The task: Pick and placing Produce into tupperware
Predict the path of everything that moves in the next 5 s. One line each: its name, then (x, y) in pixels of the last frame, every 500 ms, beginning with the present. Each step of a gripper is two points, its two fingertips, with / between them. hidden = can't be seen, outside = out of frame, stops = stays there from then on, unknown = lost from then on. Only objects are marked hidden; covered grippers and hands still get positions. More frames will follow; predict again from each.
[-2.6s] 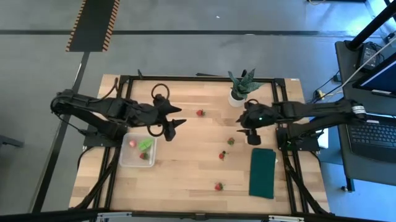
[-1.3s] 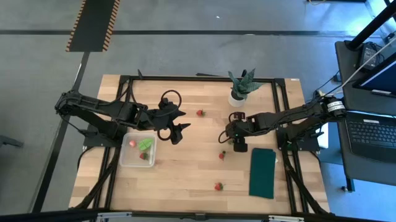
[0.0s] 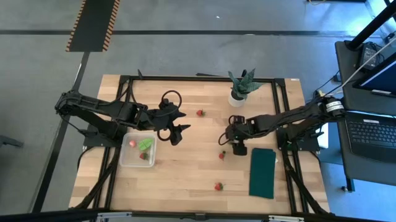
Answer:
robot's right gripper: (231, 144)/(231, 132) (231, 148)/(230, 137) (231, 146)/(230, 139) (230, 144)/(230, 142) (230, 144)/(230, 142) (228, 145)/(228, 141) (228, 147)/(227, 136) (225, 148)/(225, 135) (218, 150)/(218, 136) (205, 149)/(205, 135) (203, 153)/(202, 140)

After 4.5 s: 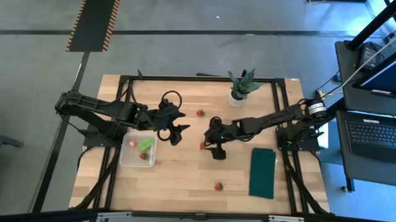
red strawberry: (203, 146) (203, 146) hidden hidden hidden hidden (179, 128) (178, 136) (177, 139) stops
robot's left gripper: (186, 116)/(189, 125) (185, 116)/(189, 125) (185, 116)/(189, 125) (185, 116)/(189, 125) (185, 116)/(189, 125) (184, 117)/(188, 127) (171, 110)/(174, 120) (169, 106)/(173, 117) stops
robot's right gripper: (205, 149)/(205, 135) (203, 153)/(202, 140) (203, 154)/(202, 142) (203, 151)/(202, 144) (203, 151)/(202, 145) (189, 147)/(188, 141) (177, 131)/(177, 125) (176, 140)/(176, 134) stops

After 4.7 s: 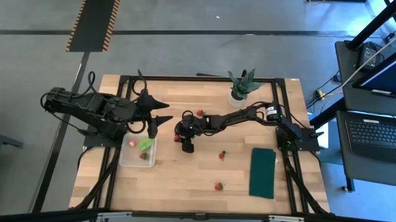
robot's left gripper: (169, 106)/(173, 116) (169, 106)/(173, 116) (169, 106)/(173, 117) (171, 107)/(174, 118) (172, 107)/(175, 119) (179, 114)/(182, 129) (178, 119)/(182, 132) (169, 125)/(177, 133) (167, 131)/(177, 138) (170, 132)/(180, 139) (171, 138)/(181, 143)
robot's right gripper: (176, 141)/(176, 135) (176, 141)/(176, 133) (206, 122)/(206, 112) (235, 130)/(236, 122) (238, 128)/(240, 121) (238, 128)/(240, 121) stops

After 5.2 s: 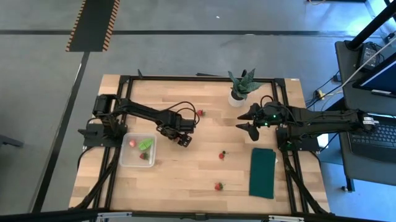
red strawberry: (174, 139) (174, 139) hidden hidden hidden hidden hidden hidden (138, 153) stops
robot's left gripper: (171, 137)/(181, 142) (172, 138)/(180, 143) (172, 139)/(178, 142) (173, 139)/(177, 142) (175, 135)/(179, 138) (156, 131)/(160, 134) (136, 135)/(142, 138) (138, 146)/(144, 148) (136, 146)/(142, 149) (136, 146)/(144, 150) (154, 130)/(161, 135)

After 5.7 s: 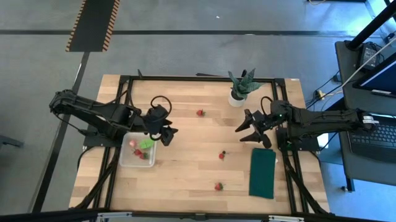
robot's left gripper: (172, 123)/(178, 130) (173, 122)/(177, 129) (173, 123)/(177, 131) (173, 127)/(176, 136) (172, 129)/(175, 138) (172, 129)/(175, 138) (171, 132)/(174, 141) (171, 132)/(173, 142) (171, 132)/(173, 142) (171, 132)/(173, 142) (170, 136)/(170, 146)
robot's right gripper: (240, 140)/(235, 132) (239, 137)/(235, 127) (229, 154)/(224, 143) (225, 169)/(221, 159) (223, 184)/(219, 174) (220, 194)/(216, 184) (220, 191)/(216, 182) (220, 193)/(217, 183) (219, 190)/(217, 184) (220, 189)/(218, 183) (198, 175)/(197, 169)

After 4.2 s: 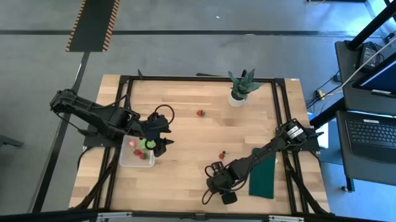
red strawberry: hidden hidden hidden (173, 145) hidden hidden (174, 155) stops
robot's left gripper: (171, 132)/(173, 142) (171, 134)/(173, 143) (166, 133)/(166, 143) (163, 131)/(162, 141) (163, 131)/(162, 141) (162, 131)/(162, 141) (162, 131)/(162, 141) (163, 130)/(162, 140) (166, 122)/(168, 132) (172, 118)/(175, 129) (178, 132)/(178, 143)
robot's right gripper: (219, 190)/(217, 184) (216, 185)/(214, 179) (183, 166)/(182, 159) (171, 150)/(171, 143) (172, 157)/(172, 151) (172, 157)/(172, 151) (172, 157)/(171, 146) (195, 141)/(193, 129) (233, 129)/(234, 118) (247, 125)/(248, 115) (248, 125)/(249, 115)

